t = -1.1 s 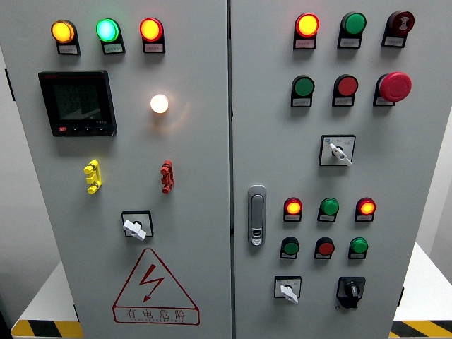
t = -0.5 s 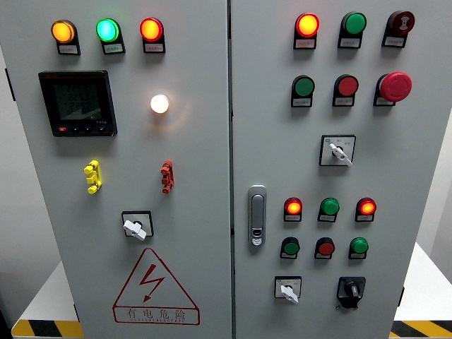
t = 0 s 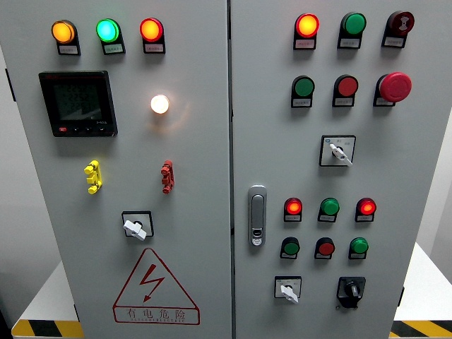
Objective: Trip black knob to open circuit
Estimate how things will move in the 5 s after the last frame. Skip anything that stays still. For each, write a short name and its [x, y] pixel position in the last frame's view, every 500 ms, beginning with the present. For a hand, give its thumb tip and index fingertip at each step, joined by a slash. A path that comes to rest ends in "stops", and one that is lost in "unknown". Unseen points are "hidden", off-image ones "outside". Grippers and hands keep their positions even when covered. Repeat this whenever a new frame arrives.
grey robot hand: outside outside outside outside outside [358, 338]/[368, 325] [354, 335]/[364, 311] [350, 328]/[359, 305] [348, 325]/[359, 304] [346, 324]/[358, 303] [343, 325]/[356, 303]

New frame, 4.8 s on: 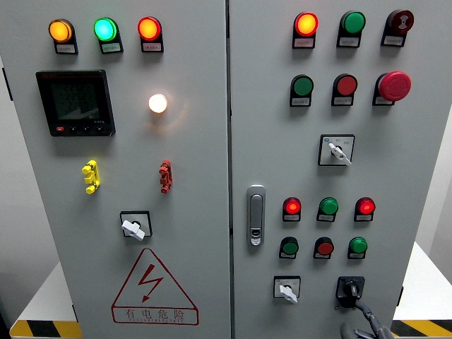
grey robot hand: [345, 325]/[357, 303] [341, 324]/[354, 303] [339, 324]/[352, 302] [337, 323]/[351, 302] [337, 323]/[350, 302] [334, 324]/[347, 302] [336, 324]/[348, 303] [340, 324]/[351, 303] [349, 328]/[358, 307] [360, 336]/[368, 320] [364, 338]/[372, 332]

